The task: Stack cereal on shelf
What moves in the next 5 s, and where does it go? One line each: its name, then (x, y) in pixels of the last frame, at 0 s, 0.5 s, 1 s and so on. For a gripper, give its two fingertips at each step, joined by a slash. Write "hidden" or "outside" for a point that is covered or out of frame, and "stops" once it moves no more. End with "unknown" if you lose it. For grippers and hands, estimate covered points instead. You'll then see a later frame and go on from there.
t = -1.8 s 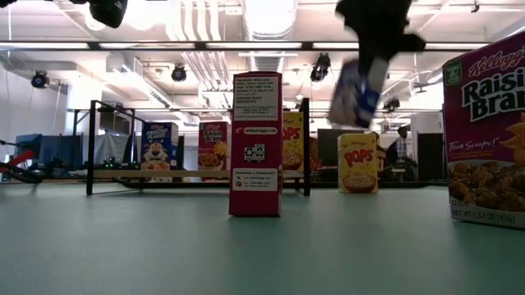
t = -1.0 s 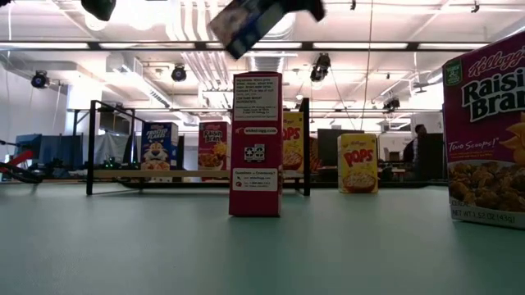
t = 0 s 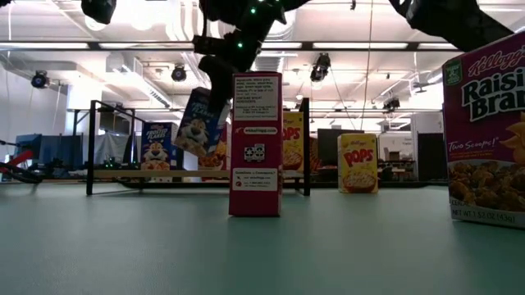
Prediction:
blue Frosted Flakes box: (202, 123) (199, 126) (202, 131) (207, 138) (209, 139) stops
robot's left gripper: outside outside outside outside outside outside outside (208, 36)/(210, 33) (216, 87)/(209, 89) (218, 121)/(211, 123) (210, 128)/(203, 128)
robot's right gripper: (210, 111)/(214, 110) (208, 112)/(212, 111) (205, 116)/(210, 115) (202, 118)/(209, 117) (201, 103)/(209, 103) (232, 78)/(237, 81) (261, 75)/(264, 79) (305, 50)/(305, 58) (323, 34)/(319, 44) (322, 37)/(319, 46) (322, 38)/(319, 48)

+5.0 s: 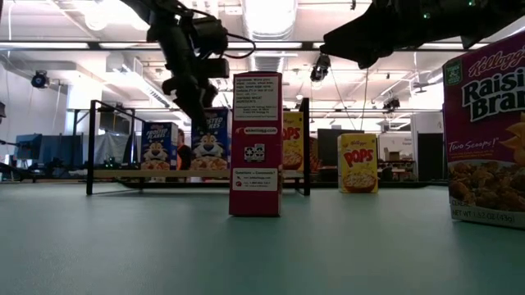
blue Frosted Flakes box: (211, 139) (205, 136) (173, 138) (153, 136) (150, 138) (147, 140) (139, 142) stops
robot's left gripper: (210, 128)/(203, 128) (202, 123)/(198, 122) (170, 127)/(165, 128) (151, 119)/(145, 121) (147, 125)/(142, 125) (147, 127)/(141, 127) (147, 125)/(138, 128) (156, 115)/(147, 117) (151, 112)/(147, 113) (153, 113)/(153, 113) (155, 112)/(155, 112)

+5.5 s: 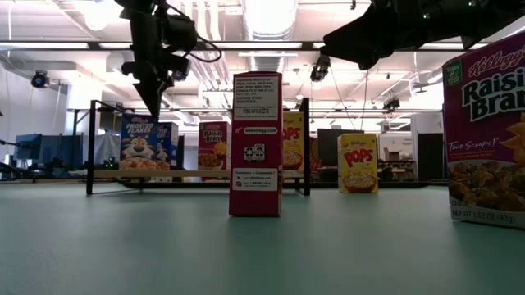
robot's left gripper: (155, 116)/(154, 116) (163, 104)/(163, 104) (145, 114)/(145, 114) (156, 116)/(156, 116) (160, 98)/(160, 98) (175, 123)/(175, 123) (165, 127)/(165, 127) (138, 101)/(138, 101) (159, 108)/(159, 108) (193, 54)/(193, 54) outside
robot's right gripper: (322, 40)/(319, 49) (322, 40)/(319, 49) (322, 40)/(319, 49) (322, 40)/(319, 49) (322, 40)/(319, 49) (322, 40)/(319, 49) (322, 40)/(319, 49) (322, 40)/(319, 49) (322, 40)/(319, 49) (317, 32)/(316, 42) outside/(303, 16)

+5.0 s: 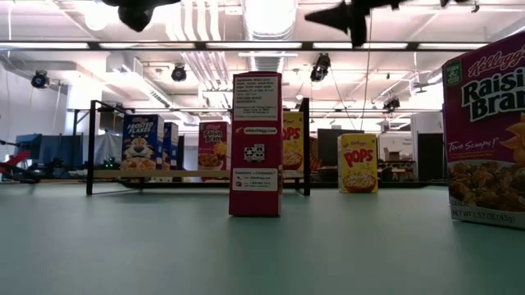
purple Raisin Bran box: (256, 144) (256, 144) (256, 144) (256, 144) (256, 144) (256, 144) (257, 144) (265, 146) stops
robot's left gripper: outside (165, 17)/(165, 17) (165, 15)/(165, 15) (165, 16)/(165, 16) (161, 13)/(161, 13) outside outside outside outside stops
robot's right gripper: outside/(303, 16) (281, 12)/(291, 35) (293, 58)/(315, 74) outside/(248, 25) (303, 69)/(272, 71) (282, 86)/(250, 82) (280, 94)/(249, 90) (268, 95)/(241, 89) (285, 53)/(264, 53) (301, 57)/(256, 56) (306, 105)/(258, 98)

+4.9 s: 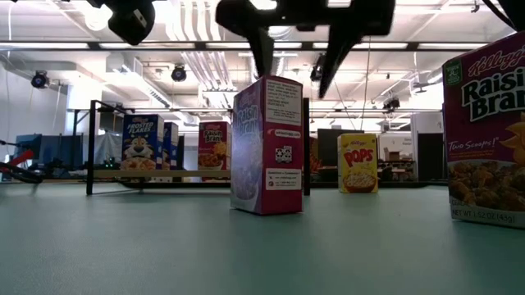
robot's right gripper: (318, 101)/(266, 96) (292, 106)/(246, 96) (310, 104)/(268, 102) (315, 103)/(274, 103) (307, 103)/(267, 101) (288, 97)/(248, 95) (280, 66)/(249, 68) (244, 24)/(261, 48) (239, 19)/(280, 48) (239, 69)/(284, 88) (245, 104)/(281, 115)

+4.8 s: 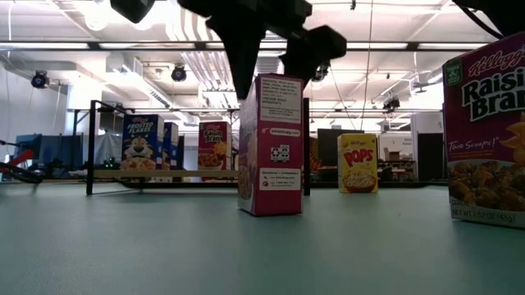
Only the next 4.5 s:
purple Raisin Bran box: (270, 146) (270, 146) (262, 120) (237, 114) (216, 113) (213, 129) (214, 136) (219, 139) stops
robot's right gripper: (245, 101)/(286, 112) (251, 106)/(275, 114) (251, 85)/(264, 91) (220, 73)/(226, 76) (219, 94)/(223, 94) (215, 113)/(217, 112) (215, 115)/(217, 114) (212, 114)/(215, 112) (211, 113)/(214, 110) (207, 110)/(211, 108)

